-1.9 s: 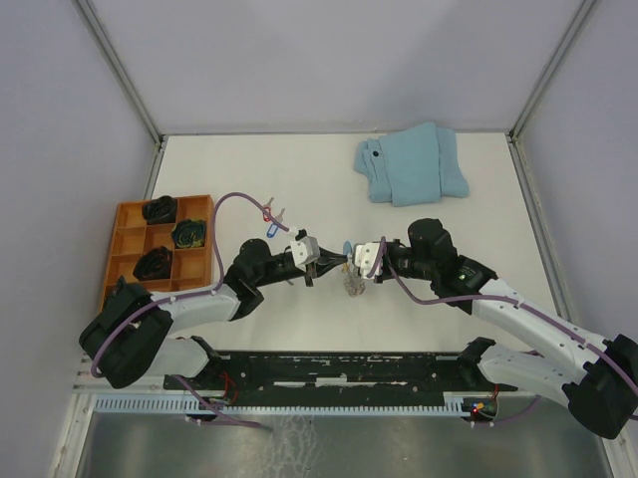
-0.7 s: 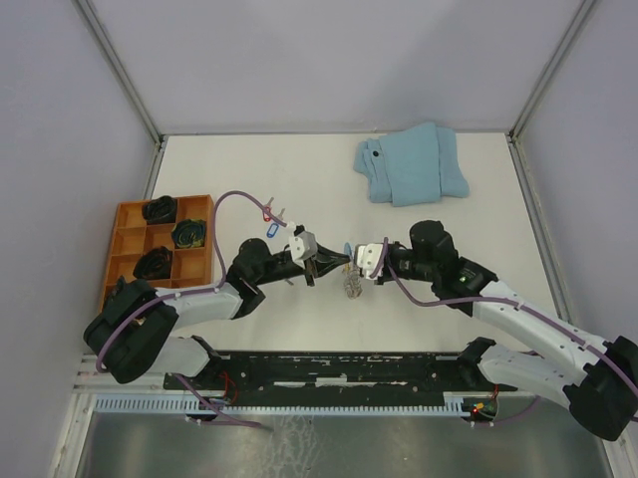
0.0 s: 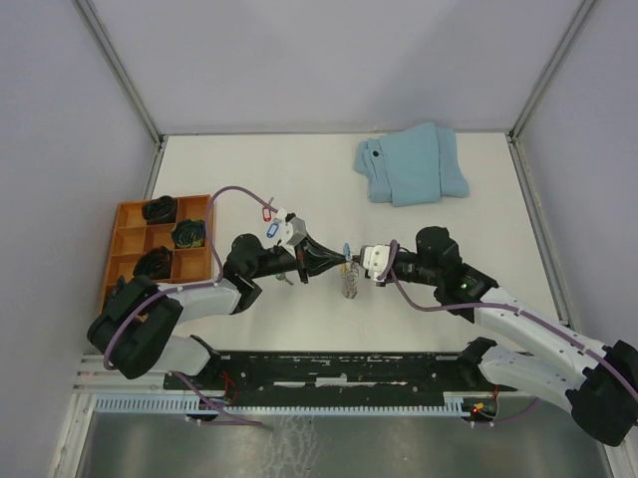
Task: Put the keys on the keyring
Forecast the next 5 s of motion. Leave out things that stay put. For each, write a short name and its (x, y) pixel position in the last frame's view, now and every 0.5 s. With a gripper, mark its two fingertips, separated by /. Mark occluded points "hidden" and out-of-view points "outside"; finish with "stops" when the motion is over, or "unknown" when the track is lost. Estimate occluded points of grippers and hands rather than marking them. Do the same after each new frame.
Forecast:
robot's right gripper: (352, 257)/(352, 257) (351, 254)/(351, 254) (350, 252)/(350, 252) (349, 249)/(349, 249) (349, 251)/(349, 251) (349, 252)/(349, 252) (350, 255)/(350, 255) (352, 258)/(354, 245) (354, 262)/(356, 249) (349, 253)/(349, 245) (345, 255)/(345, 252)

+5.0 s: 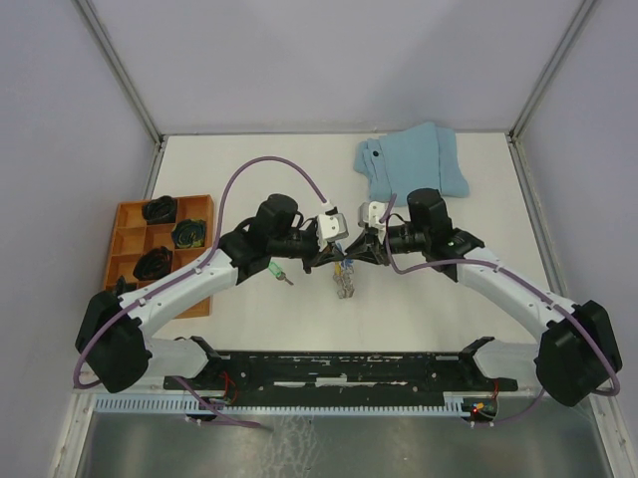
large keyring with blue handle: (343, 271) (343, 272) (343, 269) (341, 263) (339, 260) (340, 265) (340, 267) (353, 267) (360, 266) (340, 271) (341, 270)
robot's left gripper: (344, 258)/(344, 258) (344, 260)/(344, 260) (346, 253)/(347, 257) (326, 240)/(331, 247) (329, 239)/(332, 246) (332, 250)/(333, 257) (334, 254)/(334, 258) (339, 261)/(339, 261) (345, 262)/(345, 264) (334, 259)/(336, 266) (336, 253)/(338, 259)

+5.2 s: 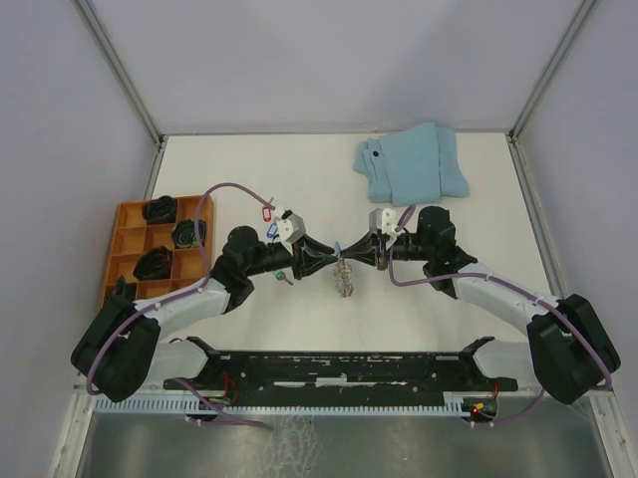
large keyring with blue handle: (342, 270) (342, 269) (343, 270) (333, 266) (313, 257) (311, 254) (317, 252) (325, 252) (341, 262) (349, 271) (350, 277)
key with yellow tag: (340, 265) (340, 264) (340, 265) (331, 257) (313, 250) (312, 251) (319, 247) (329, 243) (347, 243) (351, 251) (350, 254)
robot's left gripper: (335, 252)/(337, 258) (340, 255)/(341, 258) (341, 258)/(341, 258) (328, 252)/(328, 252) (310, 236)/(310, 236) (312, 235)/(312, 235) (315, 235)/(315, 235) (315, 236)/(315, 236) (311, 228)/(319, 228) (330, 247)/(336, 256) (333, 255)/(338, 263)
robot's right gripper: (341, 253)/(341, 253) (341, 253)/(341, 253) (341, 254)/(341, 254) (343, 250)/(345, 235) (314, 275)/(316, 260) (312, 263)/(320, 249) (310, 254)/(317, 244) (327, 242)/(327, 242) (344, 243)/(344, 243) (351, 254)/(351, 254) (351, 254)/(351, 254)

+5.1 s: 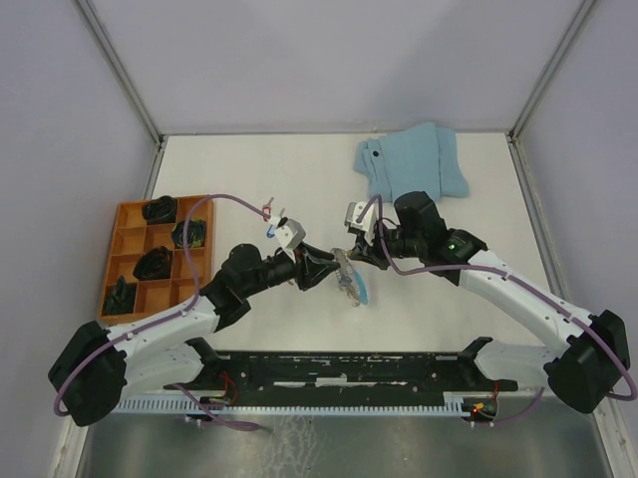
large keyring with blue handle: (351, 279) (345, 280) (355, 282) (356, 280) (357, 278) (357, 279) (357, 282) (361, 282) (365, 283) stops
key with yellow tag: (350, 255) (350, 256) (352, 257) (352, 258) (353, 259) (356, 261) (362, 265) (359, 268) (356, 272) (354, 274) (351, 273)
robot's left gripper: (335, 256)/(340, 263) (342, 258)/(345, 263) (347, 260)/(349, 264) (349, 260)/(350, 261) (348, 260)/(348, 260) (350, 263)/(350, 263) (347, 266)/(347, 266) (349, 267)/(349, 267) (347, 274)/(347, 274) (344, 273)/(345, 275) (341, 271)/(346, 282)
robot's right gripper: (350, 254)/(350, 254) (350, 255)/(350, 255) (351, 258)/(351, 258) (351, 259)/(351, 259) (351, 261)/(351, 261) (354, 261)/(354, 261) (364, 266)/(364, 266) (361, 273)/(361, 273) (358, 274)/(358, 274) (356, 272)/(356, 272) (351, 274)/(351, 274)

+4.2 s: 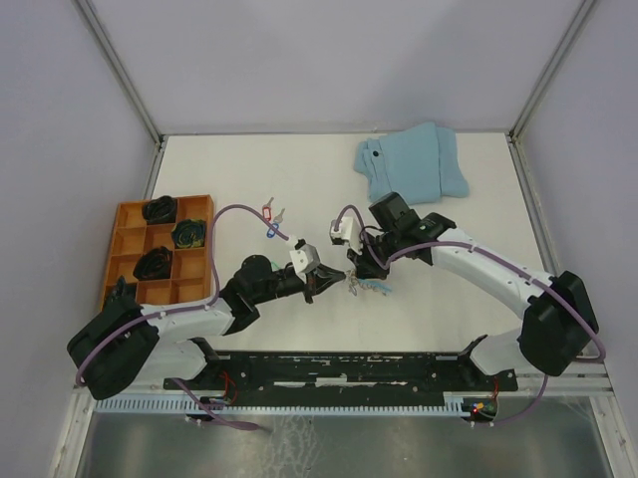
large keyring with blue handle: (368, 284) (367, 284) (366, 284) (365, 284) (362, 287) (360, 288) (364, 275) (367, 255) (372, 257) stops
key with yellow tag: (356, 274) (353, 273) (350, 273) (350, 273) (353, 273) (355, 271) (363, 253) hidden hidden (405, 240) (406, 240)
robot's left gripper: (346, 275)/(346, 275) (342, 272)/(345, 280) (342, 270)/(347, 282) (348, 275)/(348, 275) (347, 272)/(347, 272) (348, 275)/(348, 275) (337, 263)/(342, 273) (296, 244)/(314, 256) (269, 244)/(290, 251) (248, 242)/(278, 245) (230, 251)/(258, 248)
robot's right gripper: (357, 275)/(357, 275) (354, 273)/(354, 273) (349, 273)/(349, 273) (349, 271)/(349, 271) (360, 269)/(360, 269) (356, 275)/(356, 275) (366, 252)/(366, 252) (384, 223)/(384, 223) (397, 233)/(400, 231) (398, 239)/(428, 228) (419, 244)/(455, 242)

